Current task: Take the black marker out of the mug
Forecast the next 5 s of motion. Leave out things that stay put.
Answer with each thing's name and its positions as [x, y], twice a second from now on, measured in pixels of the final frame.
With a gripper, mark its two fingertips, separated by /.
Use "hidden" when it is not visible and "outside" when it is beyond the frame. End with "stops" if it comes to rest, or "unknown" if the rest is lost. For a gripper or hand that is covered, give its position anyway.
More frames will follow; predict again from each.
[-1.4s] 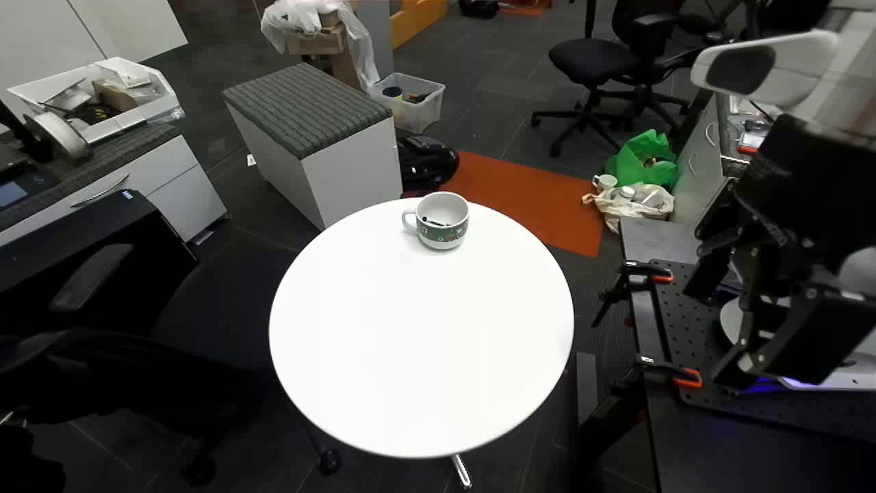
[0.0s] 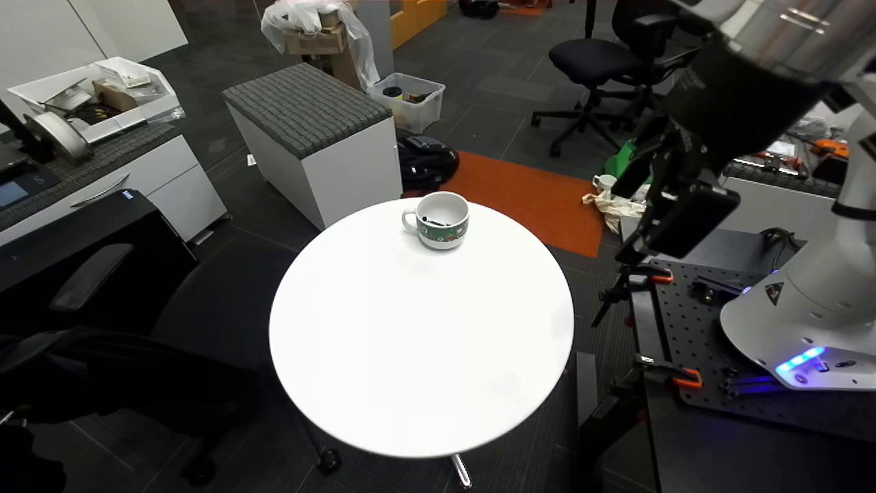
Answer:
gripper: [617, 198]/[623, 259] [569, 123]/[566, 170] [551, 70]/[539, 109] [545, 76]/[540, 113] [527, 85]/[530, 119] [520, 89]/[524, 123] [517, 121]/[526, 153] [510, 138]/[526, 168] [494, 144]/[508, 171] [481, 153]/[497, 179] [465, 157]/[479, 183]

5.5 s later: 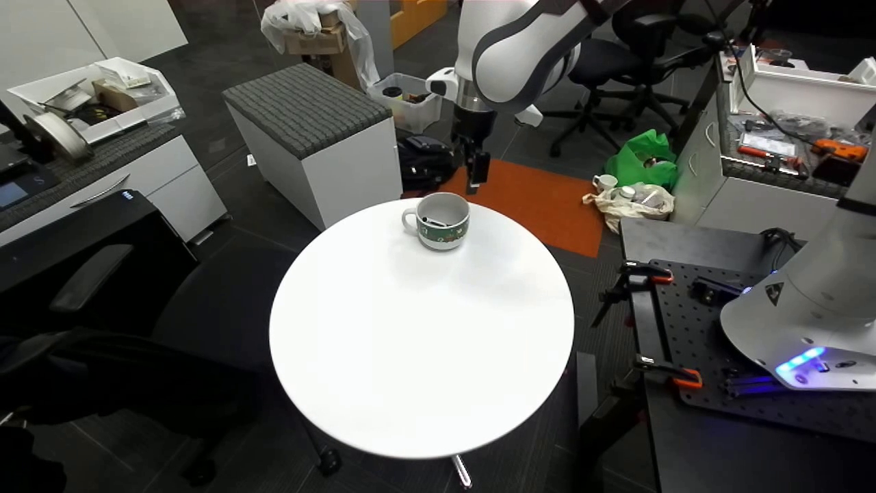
black and white marker: [441, 226] [441, 226] [441, 226] [441, 226] [441, 226] [441, 226] [441, 226] [441, 225] [441, 222] [439, 203] [423, 189]
gripper: [457, 166]/[470, 192] [457, 168]/[470, 194] [453, 174]/[466, 199] [446, 179]/[458, 203] [441, 192]/[451, 214] [435, 200]/[445, 221] [431, 206]/[440, 224] [431, 217]/[433, 221] [431, 217]/[433, 220] [431, 197]/[432, 201] [419, 175]/[420, 179]

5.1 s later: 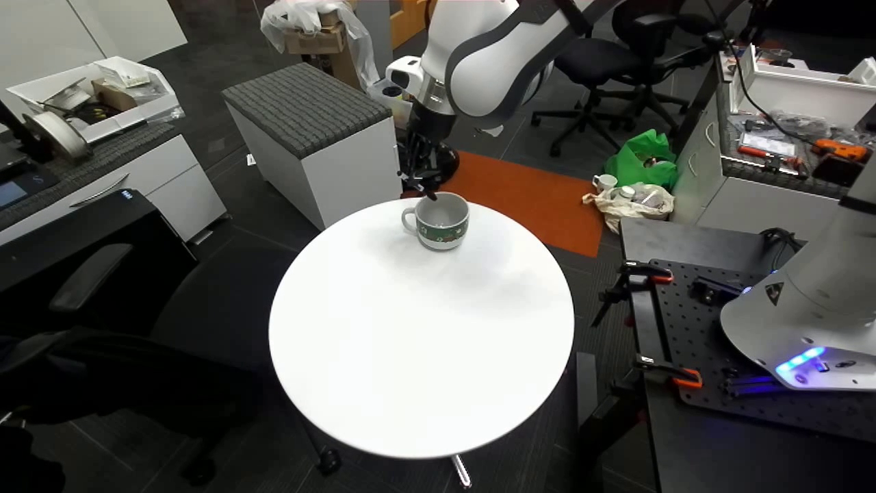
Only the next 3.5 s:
black and white marker: [418, 186] [392, 224] [398, 282] [407, 302] [409, 343] [409, 364] stops
gripper: [411, 178]/[413, 182] [382, 217]/[383, 222] [387, 278]/[390, 282] [397, 299]/[400, 304] [383, 300]/[392, 321] [370, 285]/[384, 322] [348, 263]/[354, 304] [342, 235]/[337, 278]

